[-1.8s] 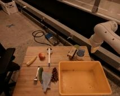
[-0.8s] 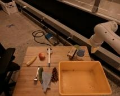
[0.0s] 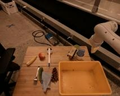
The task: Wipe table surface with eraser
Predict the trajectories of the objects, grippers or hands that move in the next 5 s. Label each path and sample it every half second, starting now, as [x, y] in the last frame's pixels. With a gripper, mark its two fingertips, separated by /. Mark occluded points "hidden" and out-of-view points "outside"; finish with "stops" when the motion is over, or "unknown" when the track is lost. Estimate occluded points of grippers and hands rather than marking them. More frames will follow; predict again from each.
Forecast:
wooden block eraser: [72, 53] [72, 53] [72, 53] [72, 53] [72, 53] [72, 53] [72, 53] [72, 53] [71, 52] [70, 49] [68, 47]
robot's right gripper: [92, 53]/[87, 43] [92, 52]/[87, 42] [84, 50]/[77, 41] [76, 52]/[68, 46] [76, 52]/[68, 46] [75, 54]/[67, 48] [74, 56]/[66, 50] [74, 57]/[66, 51] [72, 56]/[68, 54] [71, 53]/[70, 53] [68, 49]/[67, 48]

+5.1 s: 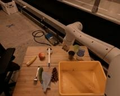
wooden block eraser: [67, 47] [58, 49] [58, 49] [57, 53] [56, 57] [56, 58] [59, 56] [58, 57] [57, 59] [59, 59] [58, 56]
robot's right gripper: [66, 48]/[65, 48] [57, 51]/[57, 50] [57, 51]/[57, 50] [56, 53]/[55, 53] [53, 58]/[53, 58] [56, 61]/[55, 60] [59, 58]/[58, 58] [57, 57]/[56, 57] [56, 61]/[55, 61] [58, 60]/[57, 60] [58, 57]/[57, 57]

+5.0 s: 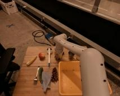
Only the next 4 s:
wooden block eraser: [58, 56] [56, 59] [58, 59] [61, 57] [58, 56] [57, 59] [60, 59] [60, 56] [56, 58]
robot's right gripper: [58, 57]/[57, 57] [53, 60]/[53, 59] [56, 62]/[56, 62] [60, 57]/[60, 57] [57, 56]/[56, 55] [54, 61]/[54, 61] [60, 61]/[59, 60] [59, 57]/[58, 56] [54, 59]/[54, 59]

